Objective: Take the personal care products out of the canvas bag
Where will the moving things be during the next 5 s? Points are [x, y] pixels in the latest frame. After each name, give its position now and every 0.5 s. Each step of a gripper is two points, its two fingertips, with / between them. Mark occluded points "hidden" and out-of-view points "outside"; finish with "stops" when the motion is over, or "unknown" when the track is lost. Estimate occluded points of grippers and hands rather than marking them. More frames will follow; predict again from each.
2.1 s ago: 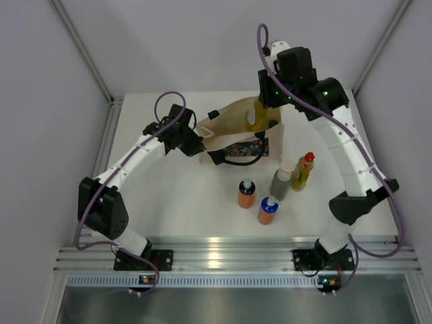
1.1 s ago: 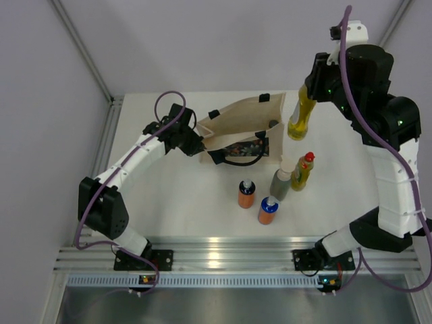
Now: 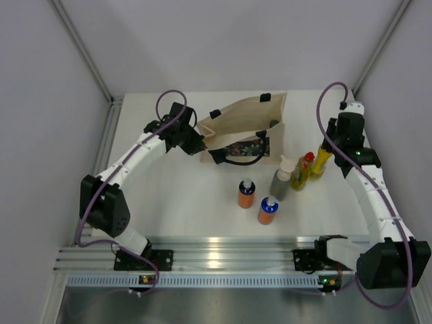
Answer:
clear bottle with dark cap: [269, 137] [269, 137] [269, 137] [269, 137] hidden hidden hidden hidden [255, 128] [248, 114] [258, 107]
robot's left gripper: [206, 148]/[206, 148] [206, 148]/[206, 148] [206, 146]/[206, 146] [207, 145]/[207, 145] [207, 148]/[207, 147] [206, 149]/[206, 149] [206, 148]/[207, 148] [206, 146]/[206, 146] [206, 146]/[206, 145] [205, 143]/[205, 143] [204, 140]/[204, 139]
robot's right gripper: [329, 139]/[336, 141] [325, 143]/[336, 145] [316, 110]/[329, 112] [251, 107]/[261, 106] [266, 134]/[278, 134] [271, 123]/[285, 123] [271, 129]/[283, 127] [268, 128]/[278, 126] [256, 122]/[266, 121] [252, 104]/[262, 101] [262, 91]/[274, 89]

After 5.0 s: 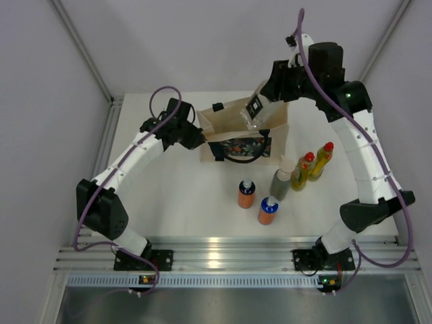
clear bottle with dark cap: [259, 107] [287, 100] [320, 105] [324, 118] [306, 129] [297, 131] stops
robot's left gripper: [204, 140]/[204, 139] [198, 135]/[210, 118] [185, 113]/[204, 96] [177, 121]/[200, 110] [177, 129]/[200, 121] [174, 129]/[197, 120] [134, 132]/[157, 119] [118, 148]/[143, 136] [116, 166]/[142, 154] [106, 171]/[132, 157] [106, 174]/[132, 160]
robot's right gripper: [262, 91]/[274, 89] [287, 81]/[299, 80] [329, 82]/[343, 84] [336, 101]/[348, 105] [301, 123]/[311, 122] [291, 119]/[304, 118] [301, 105]/[328, 107] [335, 132]/[368, 137] [328, 171]/[359, 175] [328, 176]/[359, 182] [329, 175]/[360, 181]

